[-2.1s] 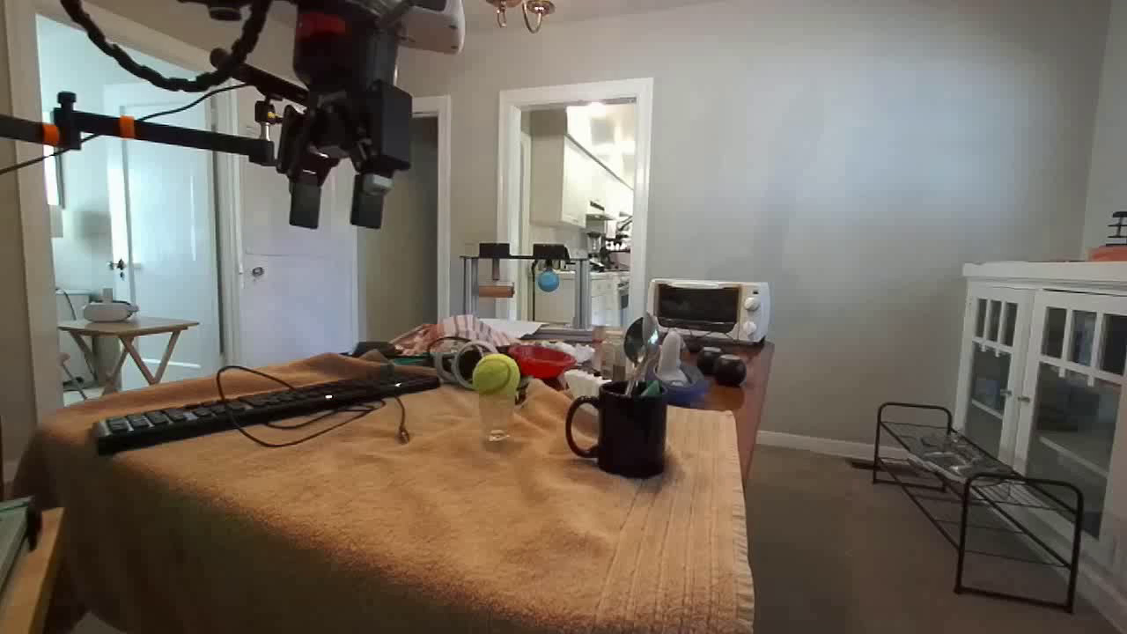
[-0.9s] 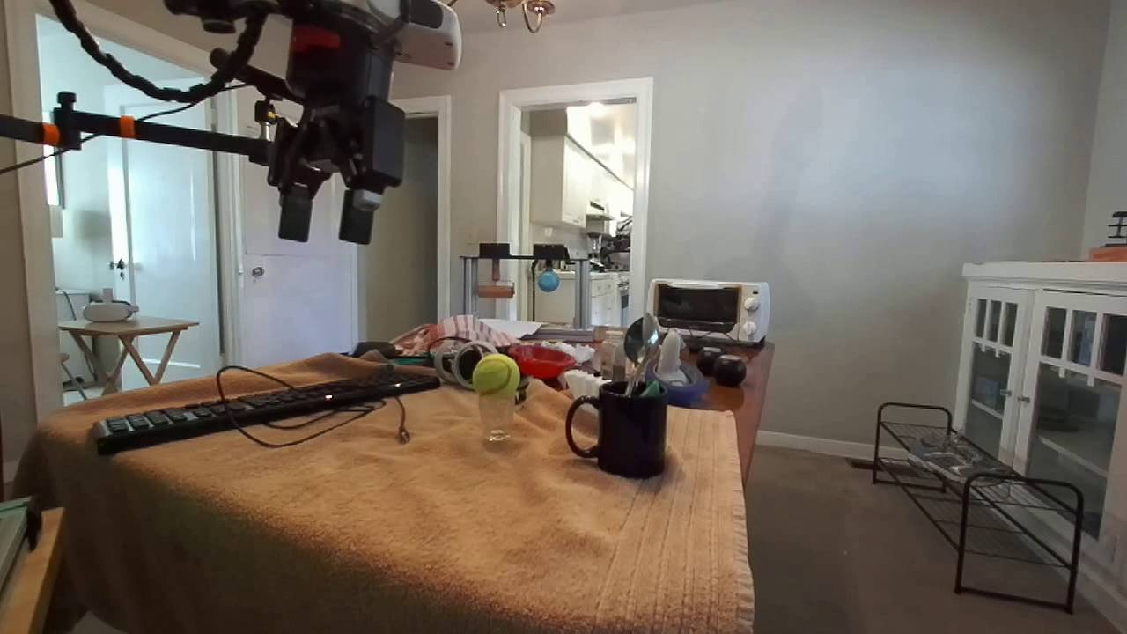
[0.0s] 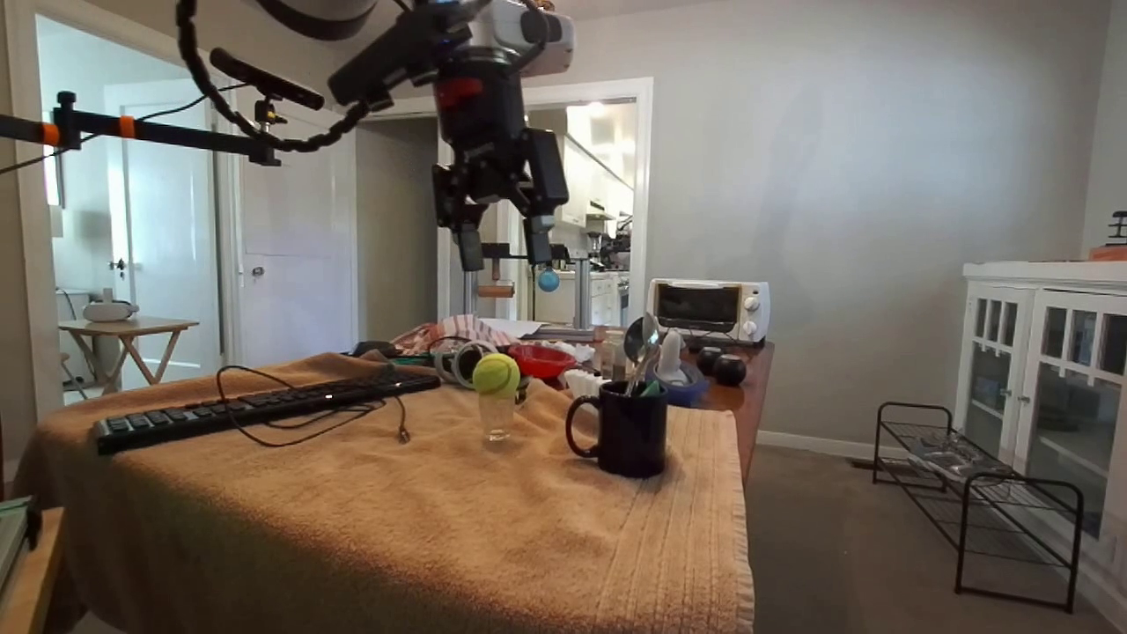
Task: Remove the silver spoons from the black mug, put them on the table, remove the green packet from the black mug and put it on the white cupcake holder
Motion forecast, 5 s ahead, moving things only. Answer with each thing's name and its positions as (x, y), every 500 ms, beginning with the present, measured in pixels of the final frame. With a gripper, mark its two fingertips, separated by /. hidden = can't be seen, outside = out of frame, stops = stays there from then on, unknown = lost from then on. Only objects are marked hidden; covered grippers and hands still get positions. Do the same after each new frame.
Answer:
gripper: (537, 265)/(475, 273) (584, 290)/(523, 293) (613, 296)/(547, 299) (648, 324)/(582, 326) (642, 351)/(578, 346) (637, 352)/(574, 344) (657, 361)/(595, 357) (664, 366)/(607, 362) (661, 372)/(605, 366) (661, 371)/(605, 367) (667, 364)/(611, 362)

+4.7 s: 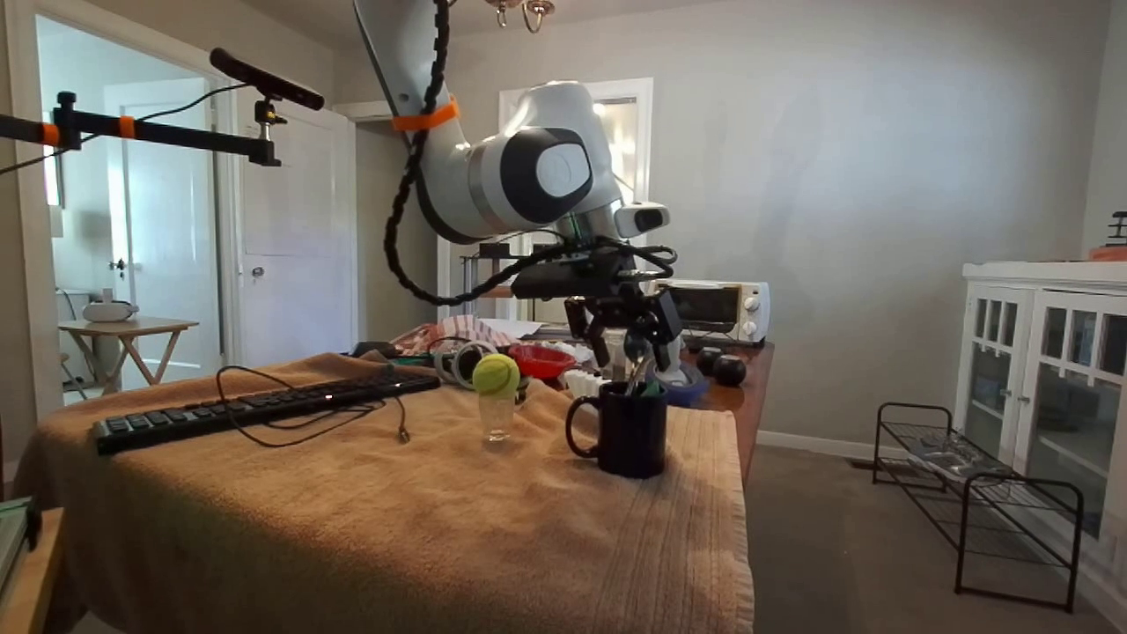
silver spoon: (630, 380) (630, 380) (630, 380) (630, 380) (629, 380) (630, 374) (632, 362) (640, 324) (624, 286) (573, 262) (520, 266)
silver spoon: (639, 377) (639, 377) (639, 377) (639, 377) (637, 376) (637, 372) (638, 360) (645, 322) (629, 285) (578, 262) (524, 266)
gripper: (661, 368)/(605, 365) (663, 364)/(607, 362) (665, 369)/(608, 369) (659, 380)/(615, 380) (662, 379)/(627, 381) (649, 381)/(640, 382) (648, 359)/(644, 360) (656, 315)/(653, 316) (650, 279)/(646, 280) (584, 261)/(580, 261) (535, 269)/(531, 269)

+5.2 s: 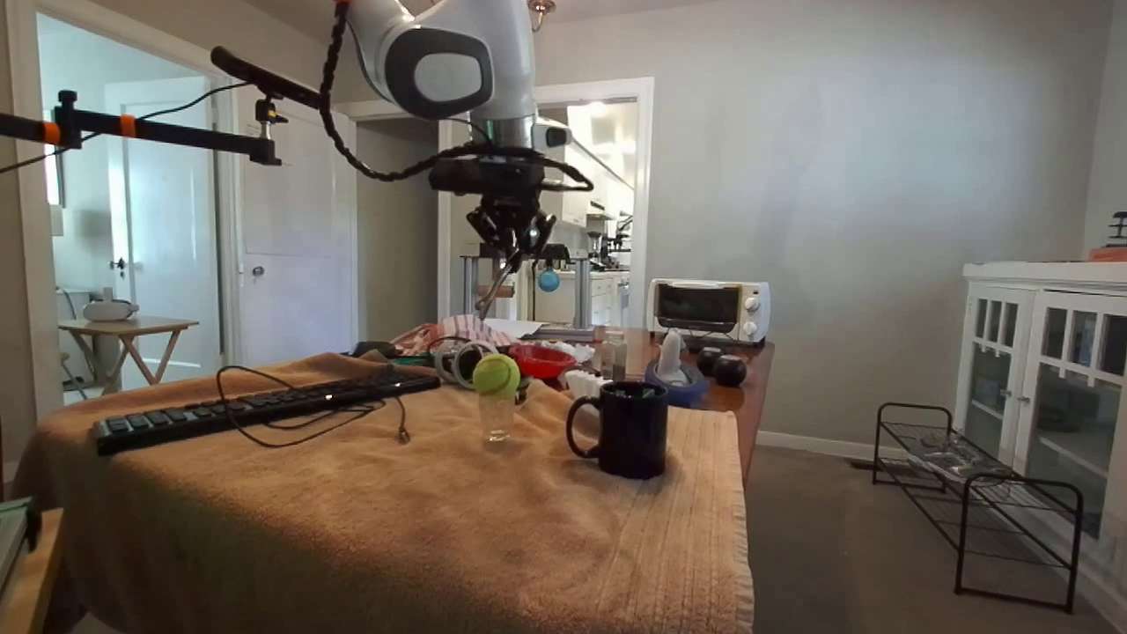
silver spoon: (502, 275) (480, 313) (478, 321) (473, 328) (473, 349) (474, 367) (475, 381) (475, 395) stops
silver spoon: (505, 275) (484, 311) (481, 320) (476, 326) (475, 346) (475, 364) (476, 379) (477, 393) stops
gripper: (517, 273)/(513, 272) (492, 311)/(488, 310) (493, 317)/(489, 316) (491, 329)/(487, 328) (492, 351)/(489, 350) (489, 370)/(486, 369) (486, 390)/(483, 388) (487, 397)/(480, 394) (505, 389)/(473, 378) (538, 336)/(495, 330) (542, 286)/(503, 289)

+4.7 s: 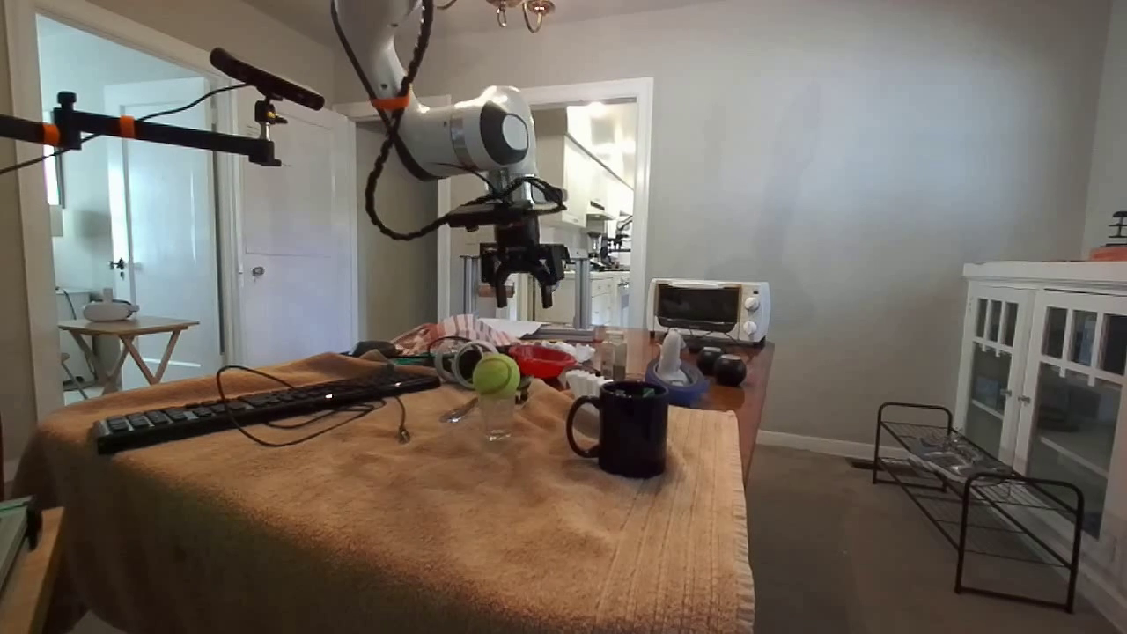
gripper: (547, 308)/(505, 308) (539, 283)/(501, 287) (583, 281)/(545, 284) (588, 285)/(554, 286) (601, 289)/(565, 291) (626, 320)/(587, 318) (647, 345)/(592, 333) (654, 346)/(597, 336) (680, 375)/(618, 364) (684, 382)/(628, 373) (670, 381)/(623, 375)

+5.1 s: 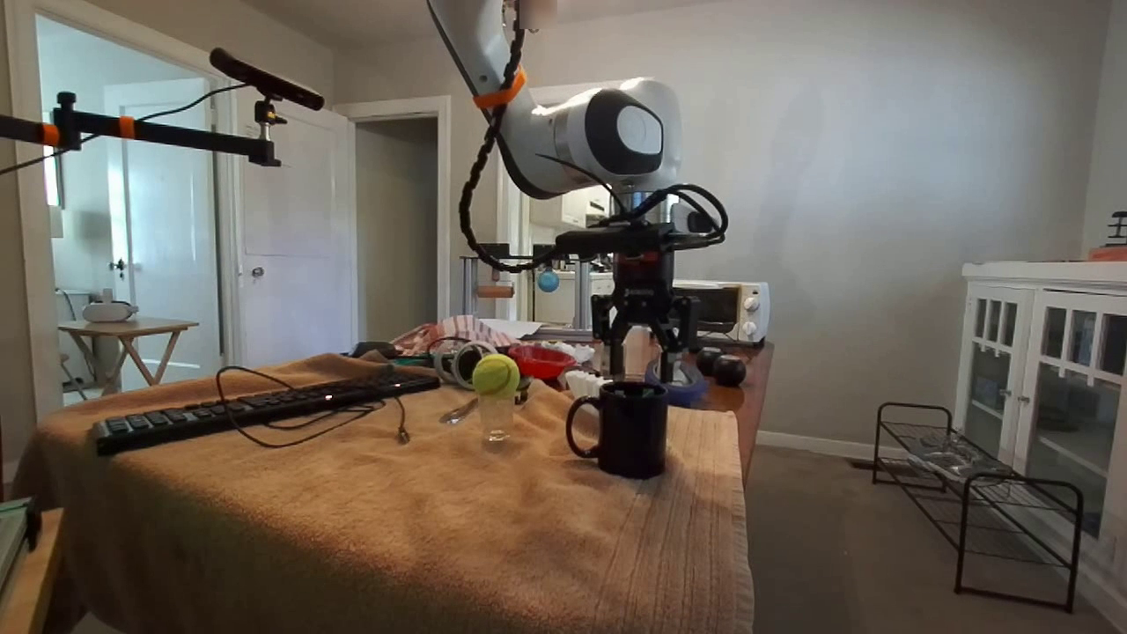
green packet: hidden hidden hidden hidden hidden hidden hidden hidden hidden (659, 382) (669, 352)
gripper: (666, 382)/(619, 376) (662, 386)/(620, 379) (660, 389)/(619, 382) (656, 389)/(623, 384) (657, 388)/(626, 383) (645, 399)/(620, 394) (640, 415)/(617, 409) (632, 421)/(620, 418) (630, 419)/(628, 419) (651, 386)/(650, 386) (667, 340)/(666, 340)

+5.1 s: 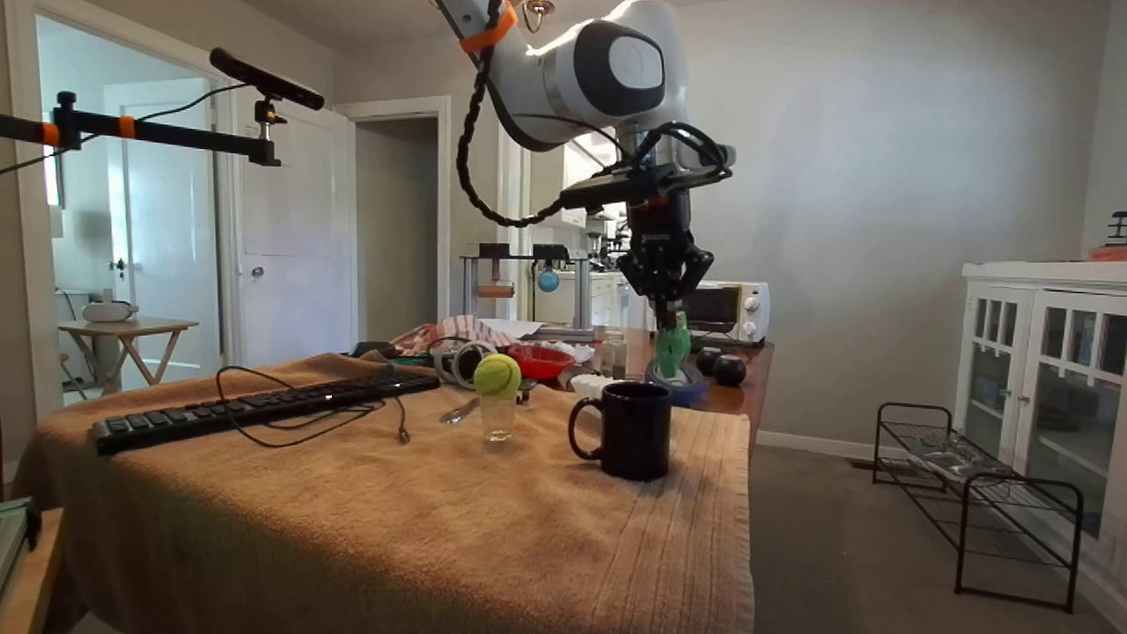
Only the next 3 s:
green packet: (671, 347) (663, 292) (655, 293) (621, 313) (609, 343) (618, 368) hidden
gripper: (668, 332)/(667, 332) (660, 276)/(659, 276) (659, 278)/(658, 278) (622, 300)/(621, 299) (614, 330)/(612, 329) (623, 354)/(622, 354) (624, 367)/(615, 364)

